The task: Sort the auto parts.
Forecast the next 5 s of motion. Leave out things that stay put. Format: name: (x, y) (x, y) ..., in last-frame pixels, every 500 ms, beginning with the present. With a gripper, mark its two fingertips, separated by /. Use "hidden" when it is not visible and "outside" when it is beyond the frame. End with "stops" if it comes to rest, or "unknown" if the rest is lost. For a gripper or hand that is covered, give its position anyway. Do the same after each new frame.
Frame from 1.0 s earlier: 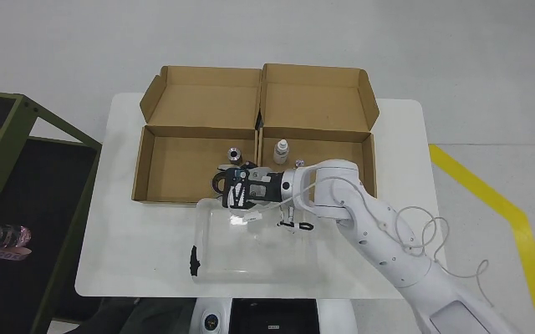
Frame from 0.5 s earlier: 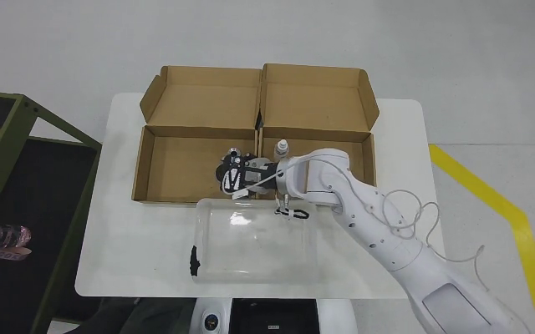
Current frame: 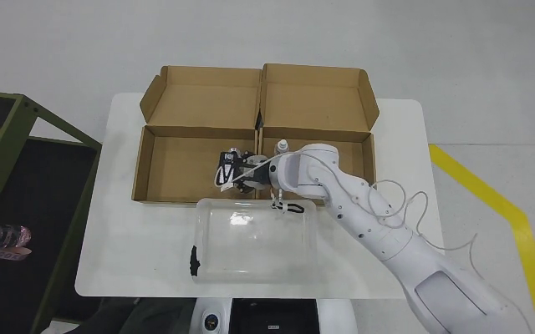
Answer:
robot's right gripper: (225, 184)/(228, 161) (227, 185)/(230, 163) (228, 188)/(230, 167) (228, 190)/(231, 166) (224, 188)/(227, 162) (213, 182)/(216, 153) (234, 183)/(242, 149) (283, 182)/(309, 139) (328, 184)/(367, 146) (354, 195)/(400, 162) (365, 205)/(416, 172)

